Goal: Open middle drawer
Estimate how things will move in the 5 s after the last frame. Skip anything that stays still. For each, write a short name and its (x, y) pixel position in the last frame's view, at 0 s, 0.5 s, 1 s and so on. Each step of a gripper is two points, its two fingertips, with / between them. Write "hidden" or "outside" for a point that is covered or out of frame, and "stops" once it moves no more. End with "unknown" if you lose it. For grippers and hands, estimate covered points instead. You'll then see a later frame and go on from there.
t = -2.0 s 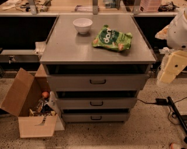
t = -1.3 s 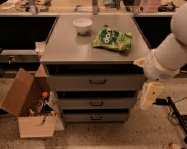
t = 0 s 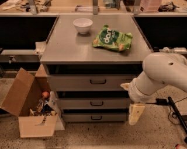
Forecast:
robot gripper: (121, 85)/(132, 124) (119, 91)/(131, 127) (119, 93)/(130, 128) (117, 98)/(128, 130) (115, 100)/(125, 129) (114, 99)/(122, 127) (113, 97)/(119, 123) (111, 95)/(116, 120) (109, 96)/(113, 118) (109, 97)/(111, 113) (109, 98)/(111, 109)

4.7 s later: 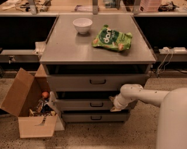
robot gripper: (109, 97)/(111, 111) (109, 98)/(111, 109) (109, 99)/(110, 107) (109, 99)/(110, 107) (109, 99)/(110, 109) (109, 98)/(113, 117) (109, 96)/(116, 122) (108, 97)/(116, 122) (109, 99)/(115, 120) (110, 102)/(114, 118) (110, 104)/(113, 117)

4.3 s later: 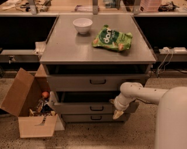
gray drawer with black handle: (97, 105) (97, 106) (97, 107) (97, 108) (97, 108) (97, 108) (97, 108) (97, 108) (97, 109) (97, 109) (97, 111)
robot gripper: (110, 101)/(114, 118) (110, 103)/(113, 117) (110, 106)/(113, 116) (111, 106)/(114, 117) (111, 104)/(117, 120) (111, 101)/(119, 124) (111, 103)/(120, 127) (112, 108)/(119, 130) (112, 111)/(118, 127) (113, 112)/(117, 123) (114, 114)/(117, 123)

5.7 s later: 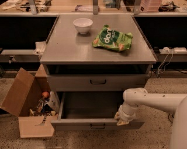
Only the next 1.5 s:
robot gripper: (115, 118)/(117, 125) (115, 120)/(118, 127) (116, 122)/(118, 129) (116, 124)/(119, 131)

